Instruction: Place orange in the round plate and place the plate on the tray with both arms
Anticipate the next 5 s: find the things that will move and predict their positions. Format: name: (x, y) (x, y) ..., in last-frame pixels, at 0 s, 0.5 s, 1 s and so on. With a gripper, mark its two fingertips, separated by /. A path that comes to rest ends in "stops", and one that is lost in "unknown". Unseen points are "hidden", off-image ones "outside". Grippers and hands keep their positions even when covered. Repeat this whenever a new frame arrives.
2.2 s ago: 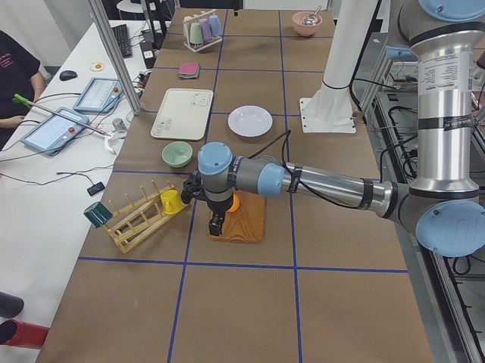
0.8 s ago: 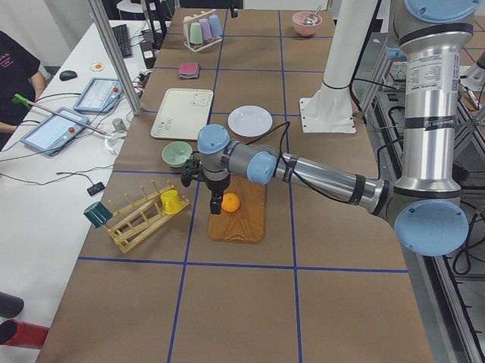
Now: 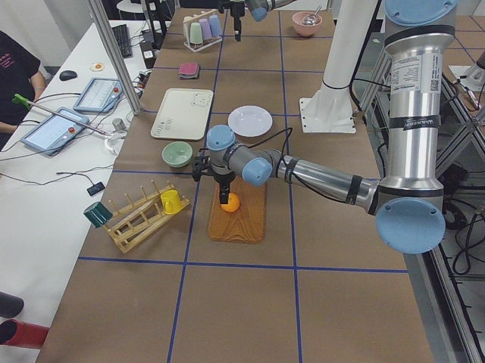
orange: (230, 202) (230, 202) (230, 202) (230, 202) (230, 202) (230, 198) (230, 185) (233, 160) (235, 135) (242, 123) (253, 119)
left gripper: (224, 203)/(225, 198) (224, 204)/(225, 199) (224, 206)/(226, 199) (225, 208)/(227, 199) (227, 210)/(228, 199) (227, 207)/(229, 195) (229, 193)/(230, 182) (233, 168)/(232, 157) (237, 143)/(234, 132) (243, 130)/(242, 120) (251, 127)/(253, 117)
right gripper: (238, 41)/(238, 39) (245, 57)/(244, 54) (250, 69)/(249, 66) (251, 72)/(250, 69) (252, 74)/(252, 71) (253, 76)/(252, 73) (252, 78)/(251, 75) (251, 83)/(250, 80) (250, 88)/(249, 85) (250, 95)/(249, 92) (251, 104)/(250, 101)

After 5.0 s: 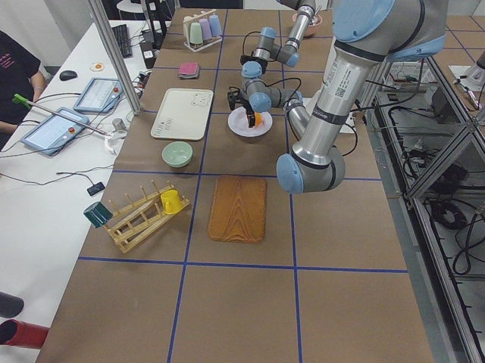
orange: (254, 119) (252, 120) (250, 121) (249, 122) (248, 124) (247, 125) (246, 127) (240, 126) (221, 115) (202, 105) (189, 106)
white round plate: (250, 121) (250, 121) (250, 121) (250, 121) (250, 122) (249, 123) (248, 124) (242, 122) (225, 112) (207, 102) (194, 103)
left gripper: (252, 126)/(254, 116) (248, 126)/(251, 117) (245, 125)/(247, 117) (242, 125)/(244, 118) (241, 126)/(243, 119) (240, 127)/(242, 120) (238, 128)/(240, 122) (233, 133)/(235, 127) (226, 145)/(228, 139) (219, 157)/(221, 151) (216, 163)/(219, 158)
right gripper: (251, 105)/(250, 101) (252, 107)/(251, 103) (253, 109)/(252, 105) (254, 110)/(253, 107) (253, 110)/(253, 107) (253, 110)/(252, 107) (252, 110)/(251, 107) (248, 108)/(247, 105) (233, 100)/(232, 97) (219, 91)/(217, 88) (208, 92)/(206, 90)

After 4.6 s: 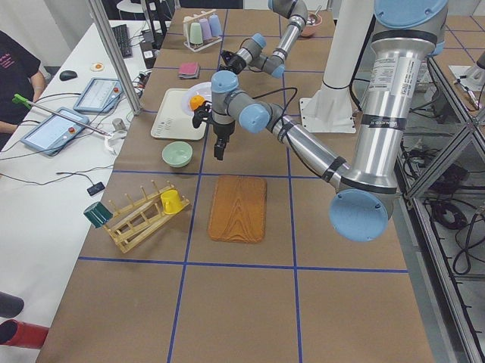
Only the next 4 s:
orange: (197, 102) (186, 107) (181, 110) stops
white round plate: (202, 100) (192, 104) (187, 107) stops
left gripper: (217, 160)/(220, 154) (216, 164)/(218, 160) (215, 167)/(217, 162) (215, 167)/(217, 163) (216, 171)/(218, 166) (217, 184)/(219, 179) (218, 204)/(220, 198) (218, 224)/(221, 218) (219, 241)/(221, 235)
right gripper: (215, 89)/(214, 86) (205, 94)/(204, 91) (202, 97)/(200, 94) (202, 99)/(199, 96) (208, 82)/(207, 79) (210, 57)/(210, 54) (222, 44)/(222, 41) (234, 30)/(234, 28) (244, 19)/(244, 17)

